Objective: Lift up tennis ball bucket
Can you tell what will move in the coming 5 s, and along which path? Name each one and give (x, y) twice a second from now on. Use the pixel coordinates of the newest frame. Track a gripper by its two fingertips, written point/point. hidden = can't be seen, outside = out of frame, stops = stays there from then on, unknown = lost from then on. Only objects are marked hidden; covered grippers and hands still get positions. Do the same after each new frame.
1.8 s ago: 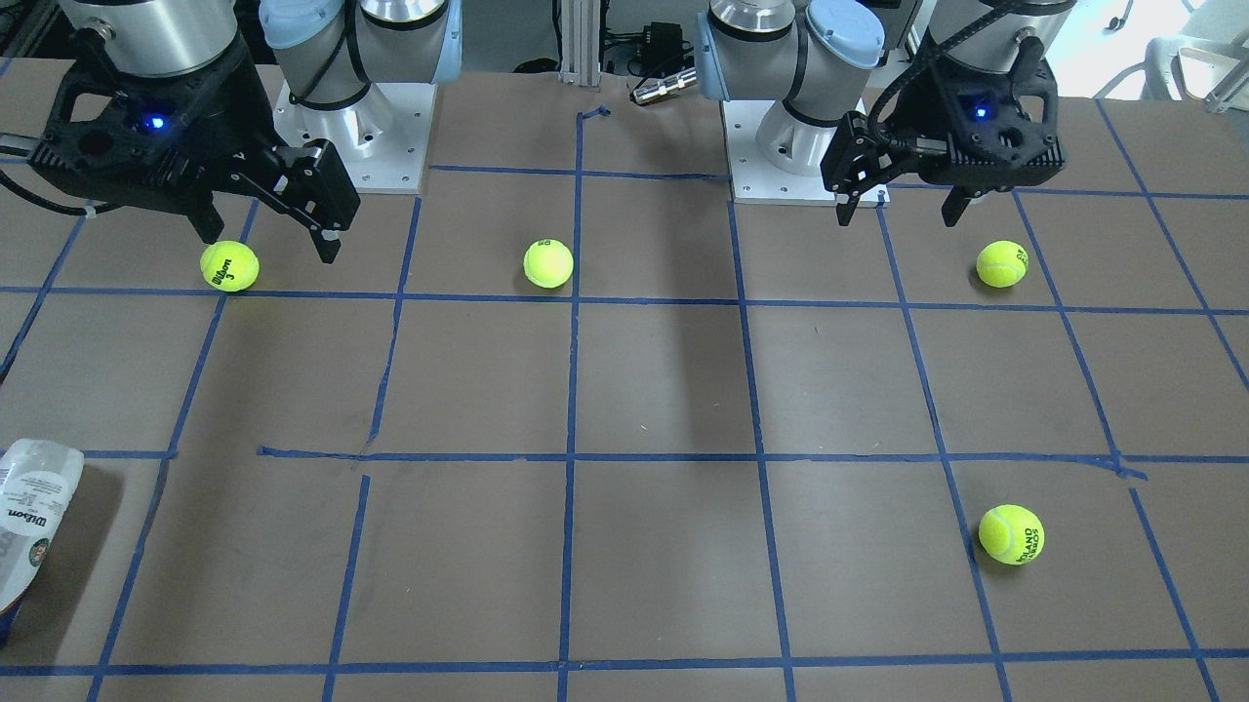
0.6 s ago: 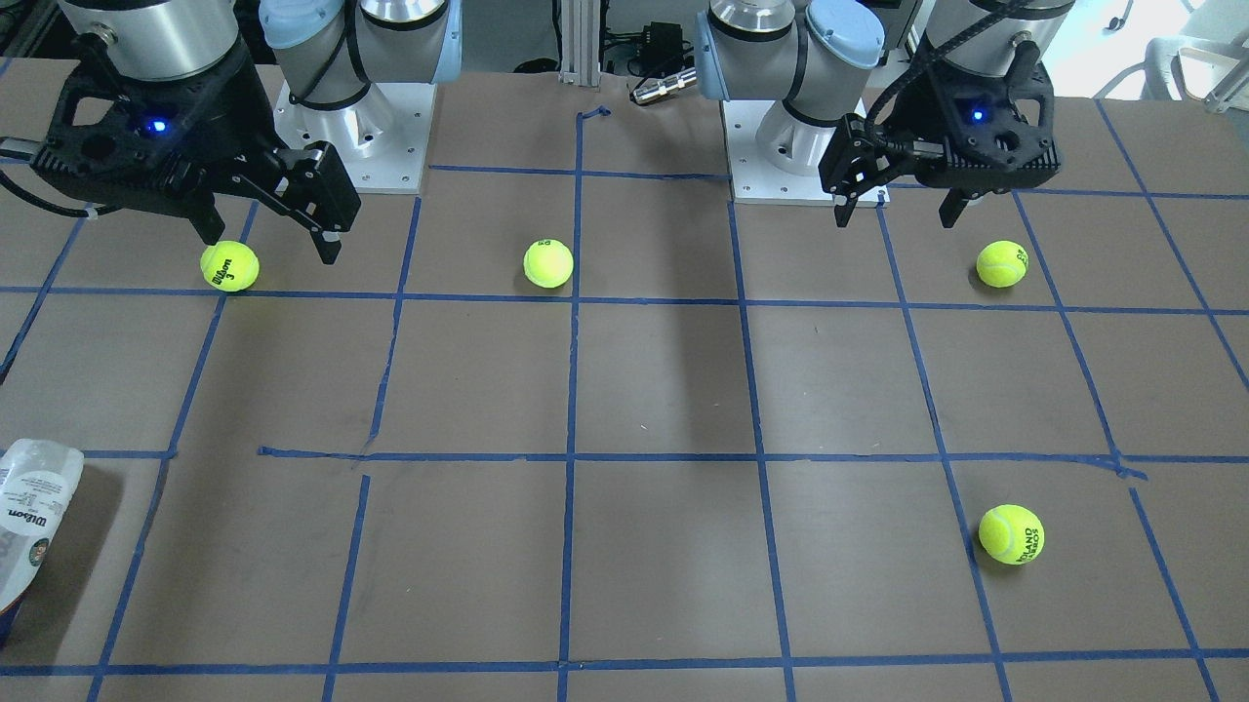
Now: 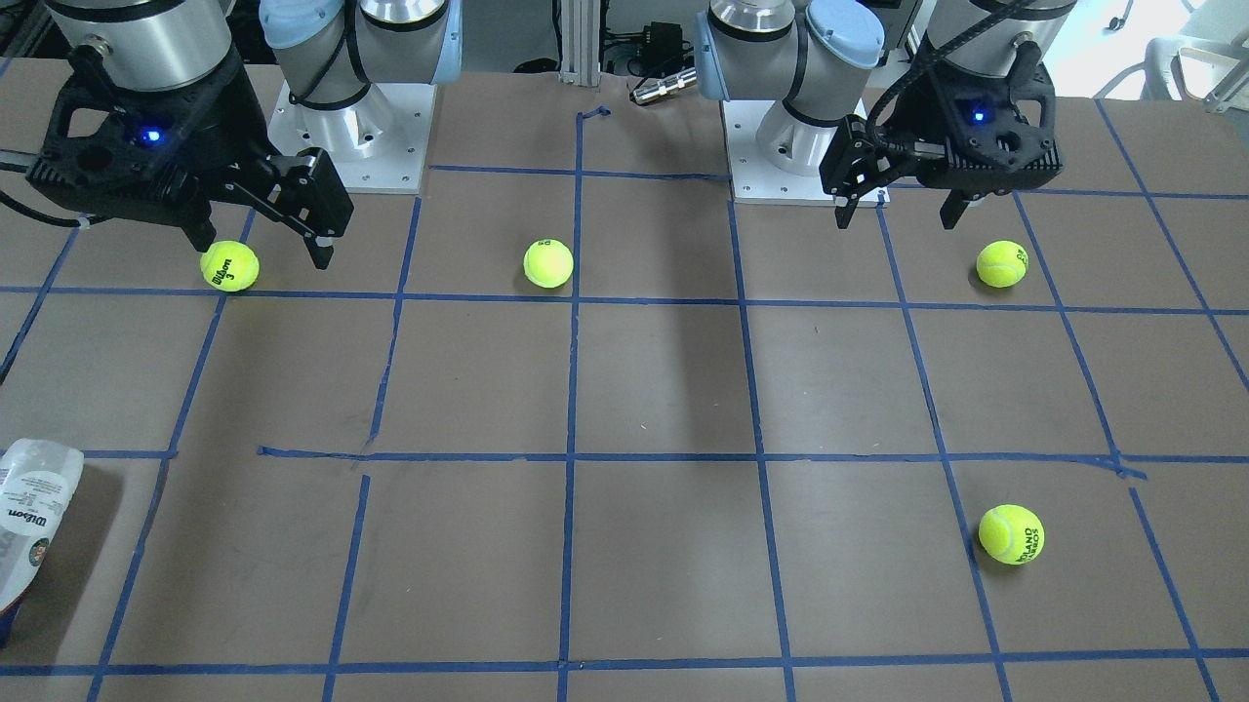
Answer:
white and blue tennis ball can: (4, 538) (4, 538) (4, 538) (4, 538) (4, 538) (2, 537) (1, 535) (57, 539) (179, 547) (341, 548) (499, 548)
robot's left gripper: (939, 224)/(843, 224) (939, 225)/(843, 225) (939, 225)/(843, 225) (938, 225)/(842, 225) (935, 225)/(840, 225) (934, 225)/(839, 225) (935, 225)/(840, 226) (935, 226)/(840, 226) (932, 229)/(838, 229) (966, 232)/(872, 235) (1004, 235)/(908, 235)
robot's right gripper: (319, 260)/(211, 244) (168, 326)/(59, 306) (47, 448)/outside (16, 521)/outside (40, 550)/outside (53, 552)/outside (46, 551)/outside (59, 555)/outside (218, 564)/(154, 544) (424, 553)/(366, 526) (542, 521)/(477, 525)

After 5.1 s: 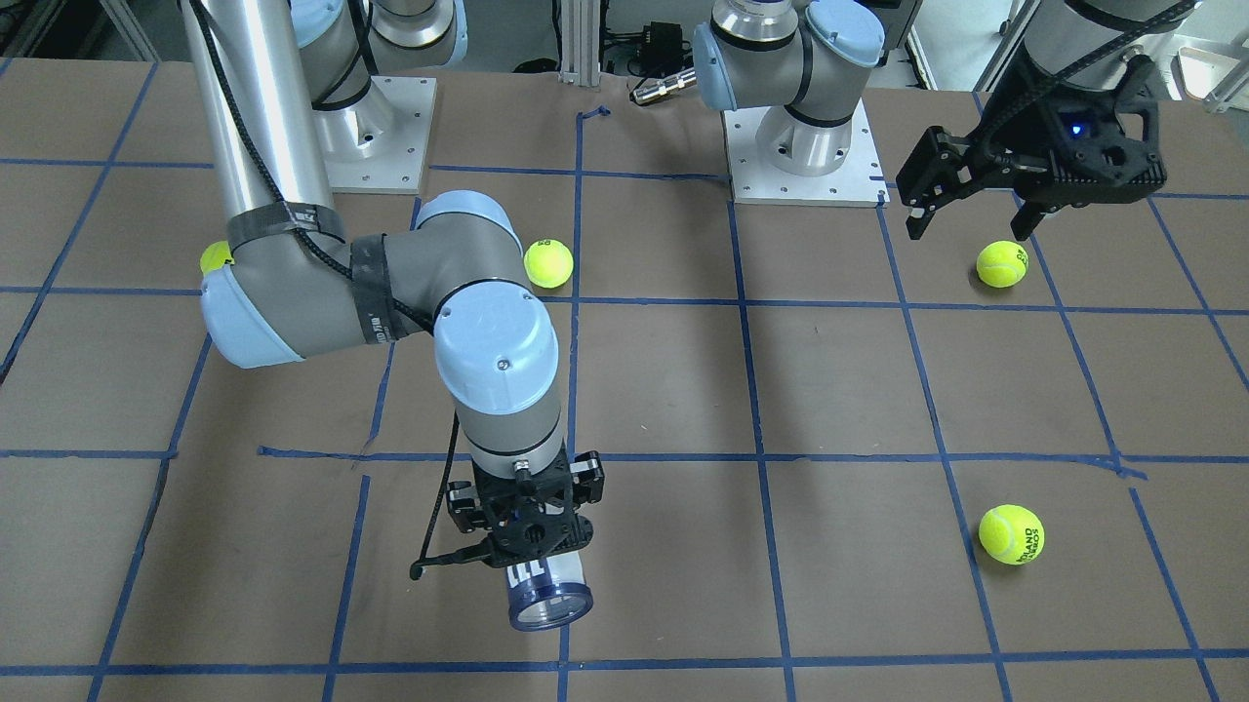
white and blue tennis ball can: (541, 548) (604, 538) (635, 541) (647, 552) (658, 564) stops
robot's left gripper: (1009, 235)/(914, 234) (1017, 233)/(921, 234) (1018, 233)/(922, 233) (1017, 233)/(921, 234) (1016, 234)/(921, 234) (1013, 234)/(918, 234) (1001, 246)/(908, 244) (931, 344)/(850, 333) (863, 468)/(795, 456) (817, 539)/(761, 533) (783, 561)/(736, 557)
robot's right gripper: (562, 515)/(499, 528) (624, 507)/(580, 552) (663, 529)/(652, 584) (657, 537)/(662, 592) (655, 537)/(663, 596) (652, 515)/(661, 586) (578, 504)/(560, 585) (418, 443)/(338, 511) (367, 346)/(249, 380) (377, 259)/(265, 272) (403, 251)/(295, 253)

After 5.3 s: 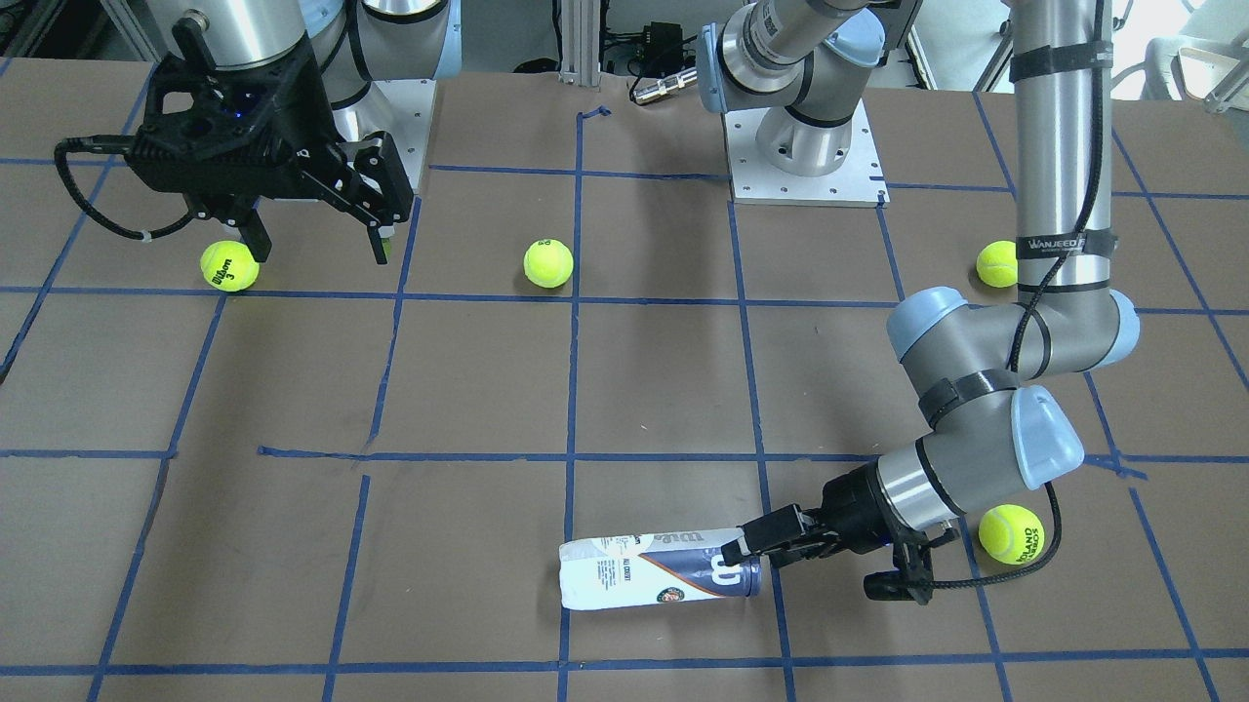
white and blue tennis ball can: (660, 566) (655, 569) (650, 572) (666, 572) (702, 569) (738, 565) (765, 546) (762, 535) (744, 530) stops
robot's left gripper: (766, 561)/(723, 559) (747, 558)/(707, 555) (731, 555)/(704, 557) (722, 559)/(716, 560) (742, 569)/(734, 571) (759, 544)/(759, 544) (769, 513)/(769, 513) (745, 499)/(745, 499) (725, 496)/(725, 496) (717, 495)/(717, 495) (738, 497)/(684, 482)

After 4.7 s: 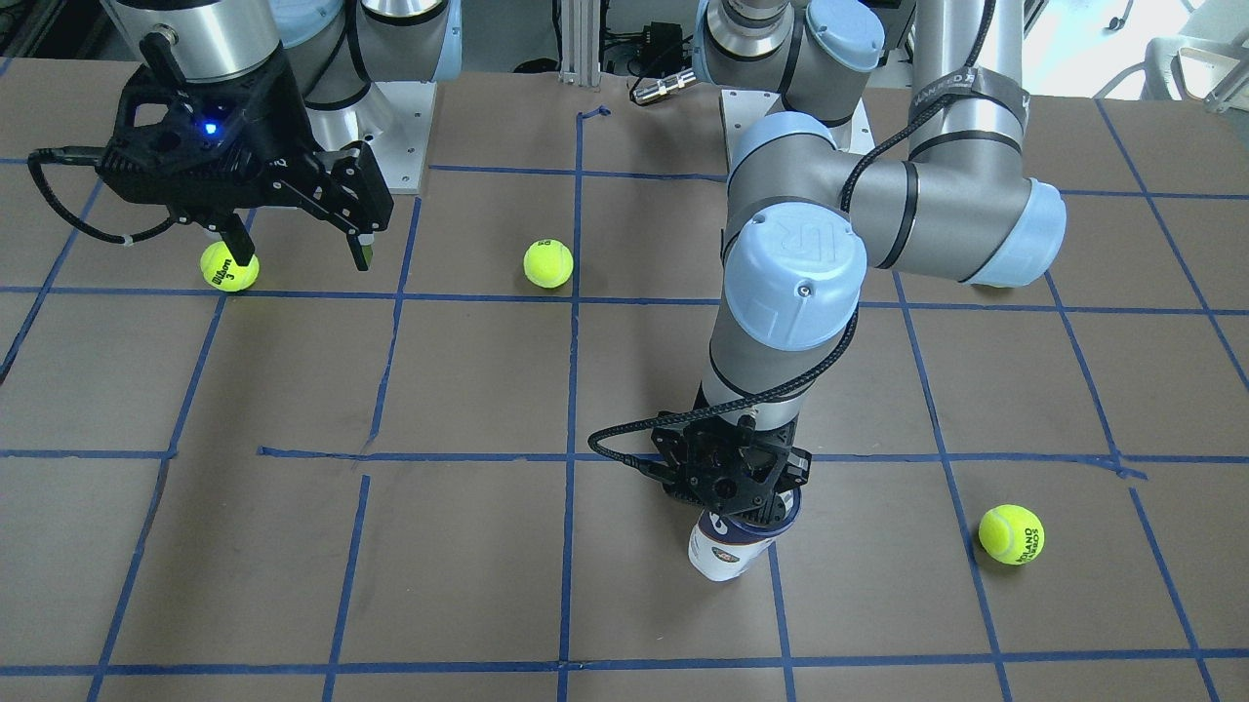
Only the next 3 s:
robot's left gripper: (719, 495)/(708, 491) (760, 493)/(670, 467) (801, 424)/(699, 404) (902, 319)/(795, 309) (956, 265)/(852, 262) (974, 254)/(875, 246) (983, 265)/(886, 257)

